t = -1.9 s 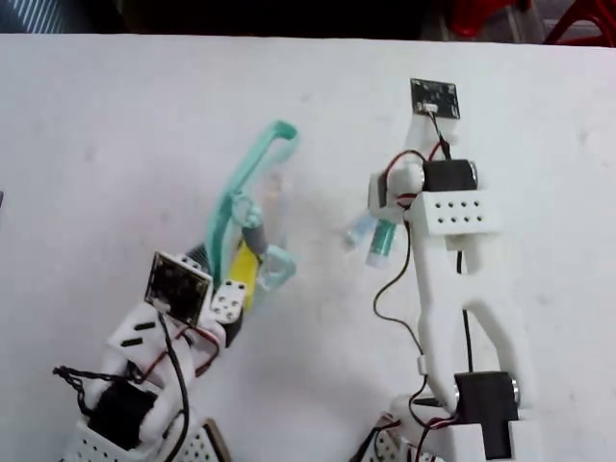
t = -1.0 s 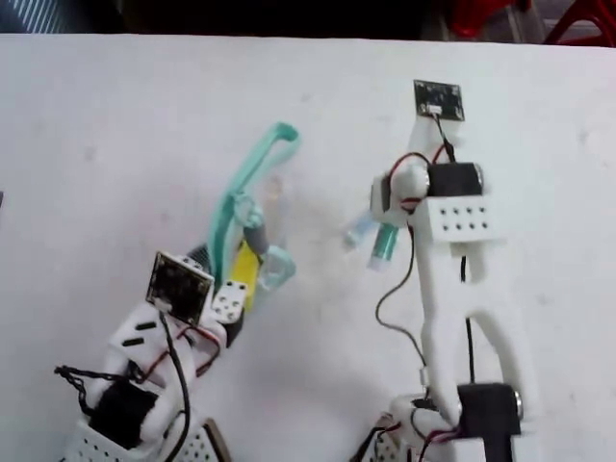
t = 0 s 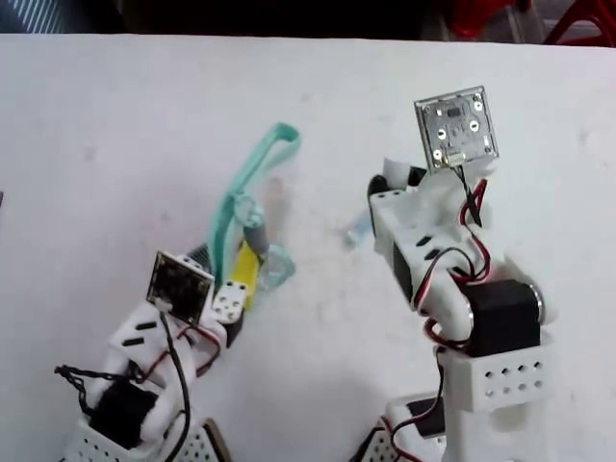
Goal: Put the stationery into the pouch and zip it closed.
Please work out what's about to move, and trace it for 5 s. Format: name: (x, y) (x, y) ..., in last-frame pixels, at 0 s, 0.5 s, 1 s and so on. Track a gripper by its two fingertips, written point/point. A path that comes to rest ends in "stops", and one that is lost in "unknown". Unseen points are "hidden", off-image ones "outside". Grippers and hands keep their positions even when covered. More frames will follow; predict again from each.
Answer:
clear pouch with teal zipper: (254, 220) (254, 220) (254, 220) (254, 220) (254, 220) (263, 226) (274, 232) (284, 237) (287, 236) (287, 240) (274, 237)
green glue stick with white cap: (397, 192) (395, 195) (395, 195) (395, 195) (395, 197) (377, 184) (354, 167) (336, 149) (338, 131) (333, 136) (310, 135)
left gripper: (235, 234)/(246, 238) (235, 234)/(246, 238) (235, 234)/(246, 238) (235, 234)/(246, 238) (235, 234)/(246, 238) (244, 237)/(256, 242) (256, 242)/(267, 246) (266, 246)/(277, 251) (268, 246)/(279, 253) (263, 246)/(281, 263) (243, 240)/(275, 264)
right gripper: (377, 178)/(413, 170) (375, 182)/(411, 174) (375, 182)/(411, 174) (375, 182)/(411, 174) (375, 183)/(411, 175) (357, 169)/(396, 158) (333, 151)/(376, 136) (315, 133)/(361, 115) (318, 113)/(358, 99) (312, 117)/(346, 105) (288, 115)/(319, 102)

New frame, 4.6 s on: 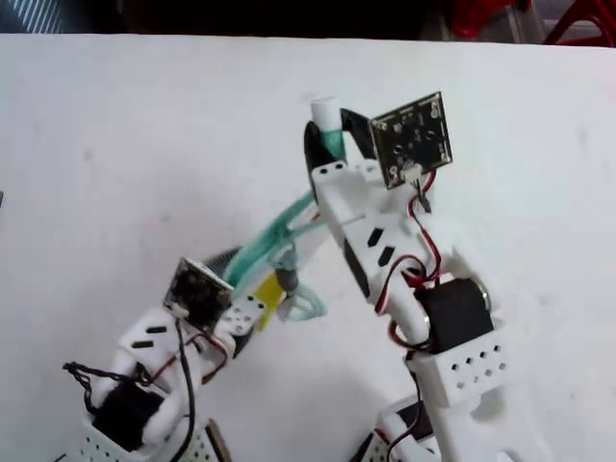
clear pouch with teal zipper: (287, 243) (270, 236) (274, 238) (256, 228) (246, 222) (246, 222) (246, 222) (246, 222) (244, 222) (246, 225) (249, 228)
green glue stick with white cap: (332, 142) (304, 133) (308, 145) (321, 174) (319, 155) (296, 110) (273, 97) (255, 104) (278, 130) (278, 143) (280, 147)
left gripper: (260, 245)/(282, 268) (239, 239)/(273, 264) (244, 240)/(261, 257) (238, 240)/(252, 250) (234, 240)/(249, 247) (234, 240)/(249, 247) (234, 240)/(249, 247) (234, 240)/(249, 247) (232, 239)/(247, 246) (228, 238)/(266, 252) (227, 238)/(274, 256)
right gripper: (310, 123)/(342, 111) (282, 113)/(314, 100) (288, 125)/(319, 114) (301, 158)/(335, 146) (301, 140)/(339, 127) (278, 93)/(316, 82) (254, 81)/(290, 71) (236, 90)/(271, 79) (257, 120)/(297, 112) (256, 133)/(295, 124) (259, 139)/(298, 127)

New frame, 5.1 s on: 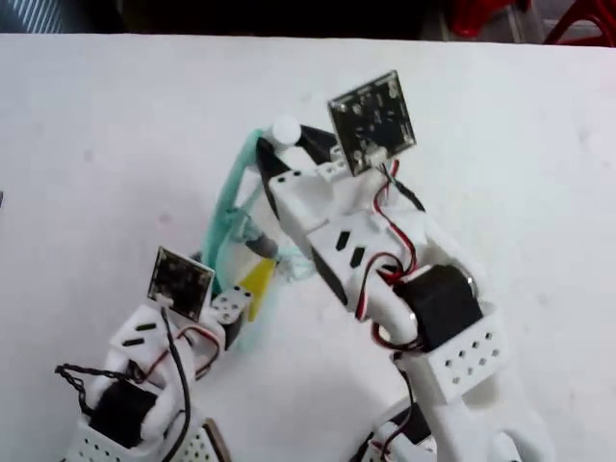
right gripper: (261, 140)/(299, 128) (251, 166)/(287, 156) (243, 182)/(280, 172) (239, 168)/(280, 156) (342, 120)/(384, 117) (405, 143)/(440, 151) (380, 189)/(410, 202) (370, 201)/(394, 214) (370, 209)/(387, 219) stops

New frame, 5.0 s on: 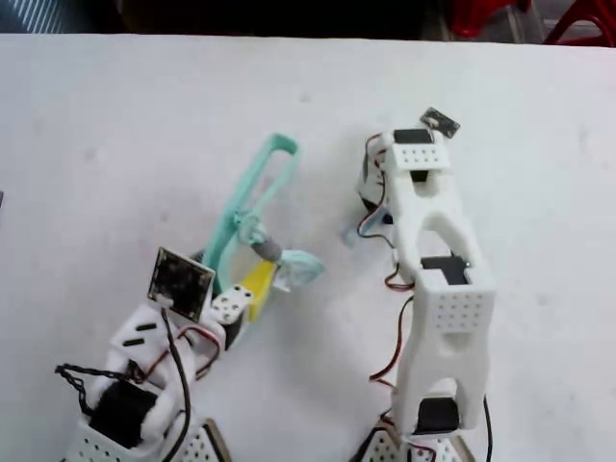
light blue eraser: (369, 224) (369, 224) (379, 223) (392, 218) (395, 217) (395, 218) (396, 219) (396, 219) (396, 219) (394, 213) (393, 204)
right gripper: (372, 210)/(388, 221) (372, 210)/(389, 221) (383, 208)/(400, 221) (397, 203)/(414, 216) (399, 203)/(417, 216) (399, 204)/(416, 218) (399, 206)/(416, 220) (399, 206)/(416, 220) (399, 206)/(416, 220) (396, 197)/(414, 210) (392, 186)/(411, 196)

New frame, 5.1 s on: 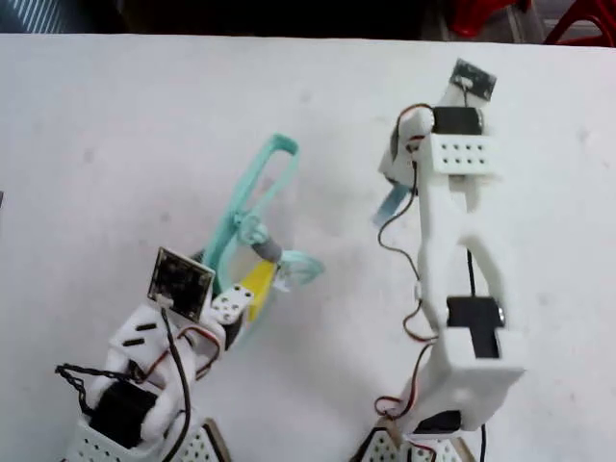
light blue eraser: (393, 202) (355, 104) (270, 116) (279, 129) (287, 142) hidden hidden hidden hidden hidden hidden
right gripper: (392, 184)/(411, 193) (334, 93)/(363, 88) (250, 103)/(275, 91) (260, 116)/(286, 107) (269, 128)/(296, 123) (266, 138)/(302, 131) (275, 144)/(289, 141) (273, 142)/(284, 139) (261, 185)/(271, 181) (271, 173)/(283, 169) (266, 198)/(284, 187)

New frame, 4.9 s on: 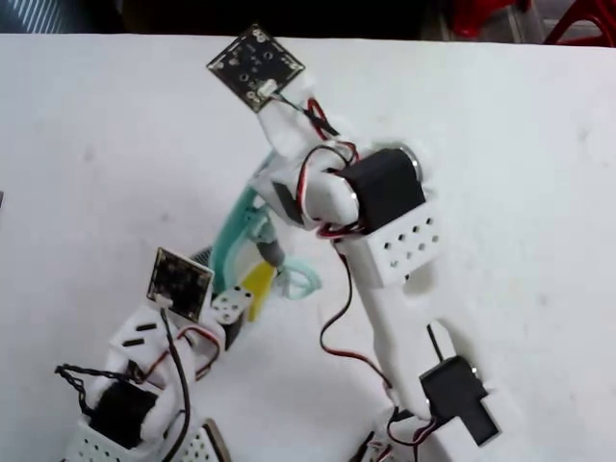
clear pouch with teal zipper: (255, 228) (256, 230) (255, 230) (254, 230) (254, 230) (252, 231) (249, 236) (245, 241) (246, 238) (246, 235) (252, 232)
left gripper: (231, 238)/(274, 259) (229, 239)/(272, 260) (229, 239)/(272, 260) (229, 239)/(272, 260) (229, 239)/(272, 260) (227, 239)/(266, 258) (223, 238)/(251, 248) (220, 238)/(237, 239) (221, 237)/(237, 237) (221, 236)/(237, 235) (227, 236)/(243, 239)
right gripper: (267, 191)/(282, 183) (264, 228)/(292, 203) (243, 240)/(277, 206) (247, 268)/(281, 232) (244, 264)/(270, 238) (256, 237)/(269, 226) (260, 216)/(272, 207) (265, 196)/(275, 189) (275, 162)/(288, 152) (286, 127)/(300, 115) (304, 99)/(318, 90)

